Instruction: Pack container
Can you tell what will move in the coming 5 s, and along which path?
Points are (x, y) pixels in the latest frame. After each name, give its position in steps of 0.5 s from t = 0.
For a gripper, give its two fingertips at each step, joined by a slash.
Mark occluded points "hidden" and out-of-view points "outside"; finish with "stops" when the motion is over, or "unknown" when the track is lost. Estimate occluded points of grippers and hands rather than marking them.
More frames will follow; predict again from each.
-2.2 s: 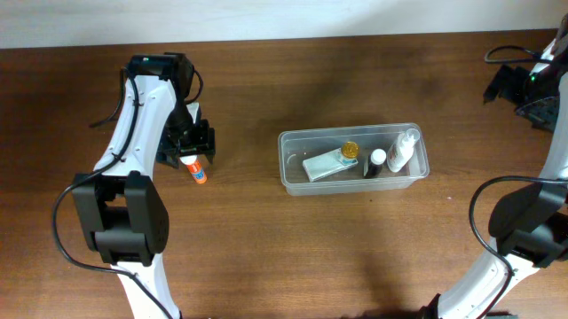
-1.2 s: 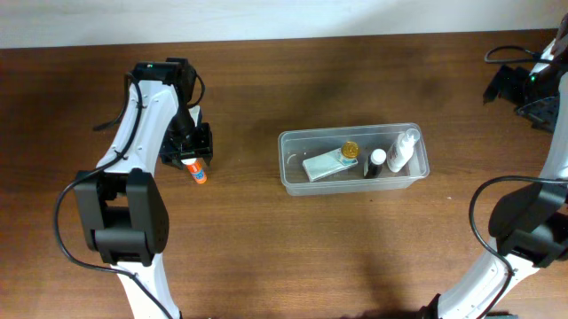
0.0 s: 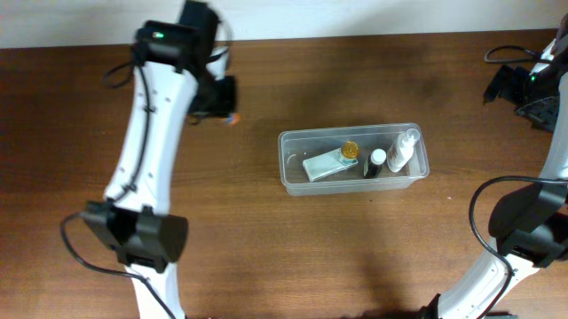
orange tube with white cap: (223, 115) (325, 131) (336, 155) (333, 166) stops
robot's left gripper: (217, 115)/(228, 114) (322, 126)/(335, 132) (330, 146)/(341, 152) (328, 157)/(339, 162) (327, 163)/(341, 170) (323, 144)/(353, 158) (269, 92)/(314, 103) (190, 152)/(247, 160) (168, 199)/(226, 202) (181, 185)/(235, 195) (167, 197)/(215, 207)

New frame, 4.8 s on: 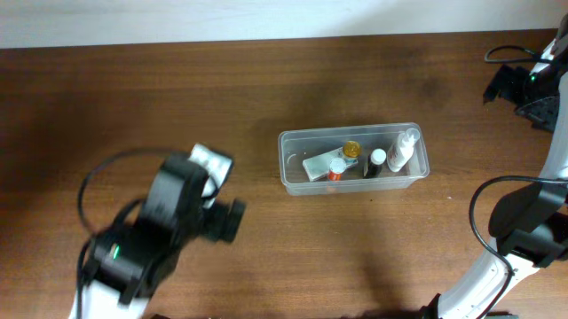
robot's left gripper: (189, 187)/(236, 205) (153, 200)/(201, 204) stops
robot's right gripper: (485, 100)/(527, 123) (485, 100)/(527, 123) (485, 100)/(527, 123) (485, 100)/(527, 123) (485, 100)/(527, 123) (485, 100)/(527, 123) (485, 100)/(527, 123) (486, 97)/(529, 120) (491, 75)/(550, 95) (452, 151)/(507, 163) (425, 183)/(471, 191)

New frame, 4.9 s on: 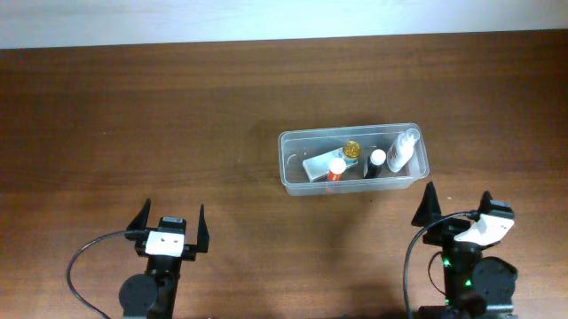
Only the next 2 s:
robot's right gripper: (429, 183)/(477, 192) (410, 188)/(454, 192) (406, 191)/(451, 193) stops

